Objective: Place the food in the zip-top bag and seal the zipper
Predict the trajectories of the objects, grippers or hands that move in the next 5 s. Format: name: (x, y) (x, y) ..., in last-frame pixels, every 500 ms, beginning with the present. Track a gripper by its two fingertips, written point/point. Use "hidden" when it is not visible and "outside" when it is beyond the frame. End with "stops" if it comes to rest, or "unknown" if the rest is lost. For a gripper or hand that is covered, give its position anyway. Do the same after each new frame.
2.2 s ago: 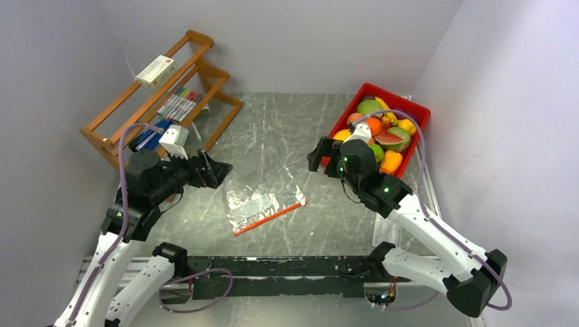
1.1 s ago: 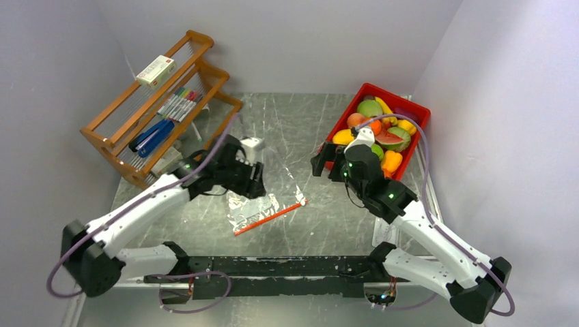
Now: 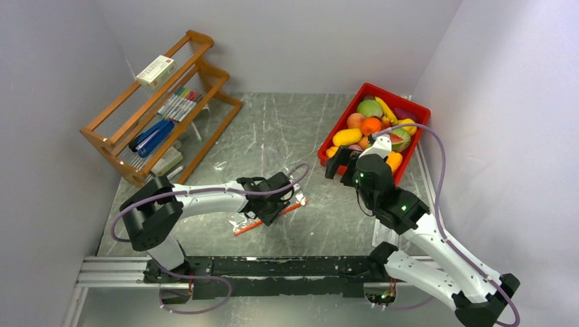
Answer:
robot's left gripper: (266, 215)/(272, 221) (266, 217)/(271, 221) (268, 216)/(270, 218) (263, 203)/(271, 209) (243, 199)/(254, 202) (229, 207)/(239, 206) (222, 176)/(225, 175) (222, 190)/(225, 189) (224, 188)/(227, 187) (225, 188)/(228, 187) (231, 167)/(240, 166)
robot's right gripper: (328, 159)/(356, 165) (328, 160)/(356, 166) (327, 163)/(354, 168) (317, 180)/(338, 185) (307, 212)/(315, 218) (301, 198)/(312, 203) (299, 199)/(311, 203) (295, 197)/(307, 202) (293, 192)/(306, 199) (291, 193)/(297, 196) (286, 176)/(288, 176)

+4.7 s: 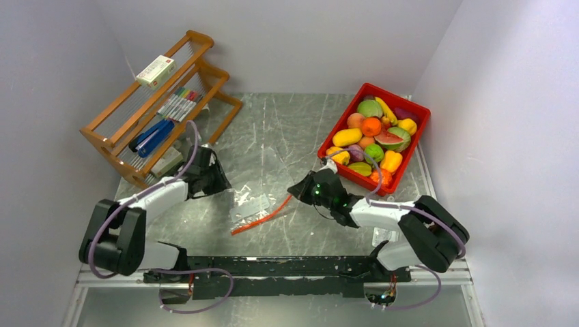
robot's left gripper: (223, 189)/(230, 186) (242, 164)/(252, 172) (253, 183)/(260, 200) (255, 192)/(260, 205) (253, 188)/(258, 202) (254, 191)/(258, 205) (254, 193)/(258, 206) (253, 191)/(258, 205) (252, 191)/(257, 205) (256, 189)/(261, 203) (260, 195)/(265, 206)
robot's right gripper: (290, 190)/(291, 190) (284, 170)/(285, 171) (278, 168)/(278, 169) stops

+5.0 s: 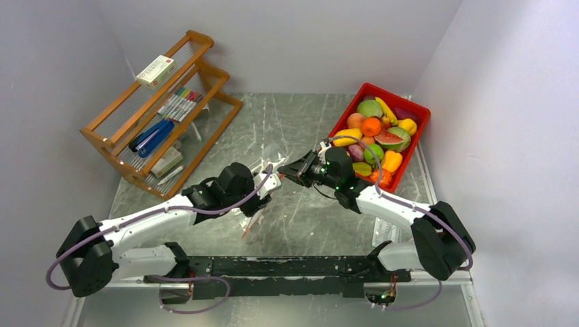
clear zip-top bag with red zipper: (259, 187) (247, 191) (241, 170) (239, 169) (240, 171) (246, 170) (250, 169) (248, 170) (246, 172) (241, 173) (237, 173)
robot's left gripper: (260, 195)/(265, 206) (260, 193)/(261, 194) (256, 155)/(258, 156) (244, 150)/(246, 150) (249, 152)/(251, 153) (248, 153)/(250, 154) (242, 150)/(244, 150) (225, 134)/(227, 134) (240, 151)/(242, 152) (243, 156)/(244, 157) (244, 157)/(246, 158)
robot's right gripper: (280, 170)/(280, 171) (281, 172)/(284, 176) (273, 165)/(285, 172) (268, 161)/(282, 168) (250, 158)/(266, 164) (255, 156)/(270, 162) (269, 157)/(270, 157) (281, 144)/(282, 144) (267, 165)/(270, 165) (263, 163)/(272, 163) (292, 145)/(302, 147)

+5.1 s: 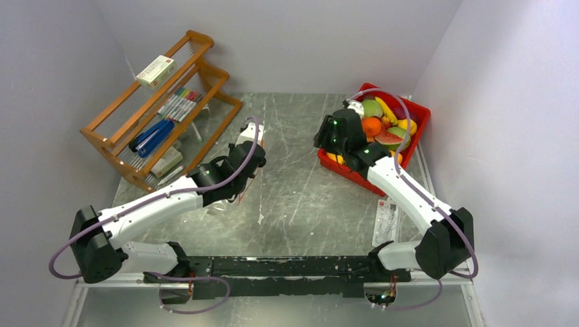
clear zip-top bag with red zipper: (237, 173) (239, 174) (241, 174) (242, 174) (243, 173) (245, 172) (245, 170) (245, 169) (247, 168) stops
round green toy fruit: hidden hidden (374, 153) (374, 153) (373, 153) (366, 151) (354, 147) (318, 151) (279, 154) (269, 151) (270, 151)
robot's left gripper: (244, 157)/(246, 158) (245, 158)/(247, 159) (248, 160)/(250, 161) (250, 160)/(252, 161) (253, 161)/(254, 161) (254, 159)/(256, 160) (254, 157)/(256, 157) (252, 155)/(254, 155) (259, 154)/(261, 154) stops
robot's right gripper: (315, 138)/(328, 142) (363, 139)/(384, 146) (370, 153)/(390, 160) (367, 154)/(388, 162) (365, 150)/(385, 158) (366, 150)/(382, 156) (352, 142)/(368, 147) (311, 153)/(323, 156) (270, 156)/(277, 160) (263, 153)/(270, 159) (265, 150)/(271, 157)

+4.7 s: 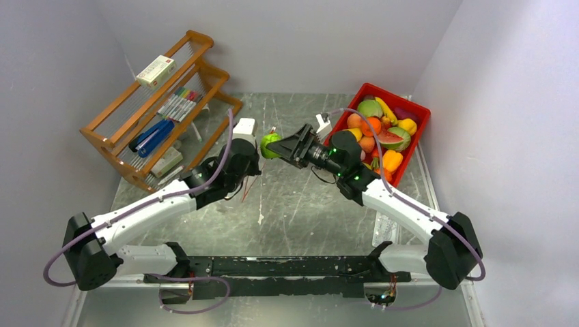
round green toy fruit: (271, 145) (270, 154) (270, 158) (269, 162) (267, 167) hidden hidden hidden (364, 207) hidden hidden
robot's left gripper: (258, 155)/(259, 155) (257, 153)/(259, 153) (260, 150)/(261, 150) (261, 148)/(263, 148) (259, 148)/(261, 148) (252, 145)/(254, 145) (243, 151)/(245, 151) (244, 156)/(246, 156) (243, 153)/(245, 152) stops
robot's right gripper: (268, 146)/(274, 152) (266, 156)/(275, 163) (264, 160)/(275, 166) (263, 158)/(276, 165) (264, 152)/(281, 161) (277, 159)/(290, 163) (316, 195)/(344, 202) (343, 183)/(367, 196) (357, 194)/(378, 210) (354, 198)/(375, 214) (360, 194)/(375, 204)

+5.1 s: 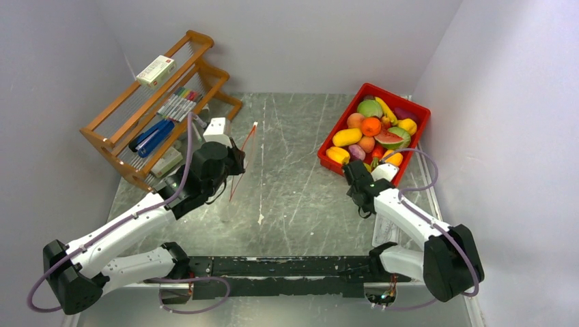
clear zip-top bag with red zipper: (239, 168) (249, 169) (261, 154) (257, 137) (254, 137) (258, 150) (257, 153) (260, 152) (258, 154) (258, 154) (255, 147)
round green toy fruit: hidden (315, 165) (285, 147) (267, 126) (272, 145) (276, 151) (270, 145) (267, 150) (260, 155) (260, 155) (255, 148)
robot's left gripper: (242, 152)/(244, 152) (251, 151)/(253, 151) (260, 137)/(262, 139) (252, 119)/(254, 120) (257, 125)/(258, 126) (261, 138)/(263, 140) (255, 142)/(257, 143) (259, 139)/(260, 140) (256, 141)/(258, 142) stops
robot's right gripper: (360, 194)/(374, 203) (327, 174)/(341, 181) (286, 144)/(290, 150) (270, 127)/(272, 133) (265, 142)/(273, 152) (269, 147)/(278, 155) (266, 141)/(273, 150) (261, 145)/(268, 154) (256, 150)/(257, 160) (264, 151)/(261, 160) (254, 146)/(257, 156)

